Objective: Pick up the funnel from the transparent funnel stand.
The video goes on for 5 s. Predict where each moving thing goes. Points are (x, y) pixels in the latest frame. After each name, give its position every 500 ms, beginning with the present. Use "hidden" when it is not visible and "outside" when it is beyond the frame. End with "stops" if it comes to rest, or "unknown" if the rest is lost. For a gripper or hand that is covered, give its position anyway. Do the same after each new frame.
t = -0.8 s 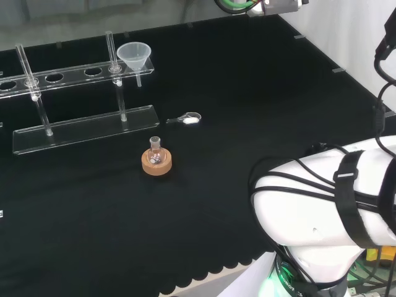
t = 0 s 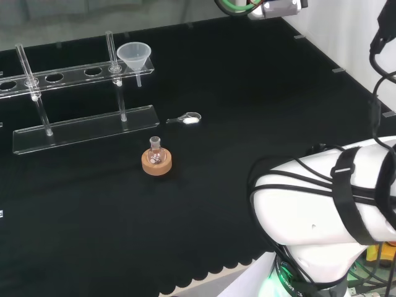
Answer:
robot's hand: outside outside outside (154, 3) (130, 18) (123, 29) (121, 45) (122, 50) (127, 54) (128, 56) (137, 57)

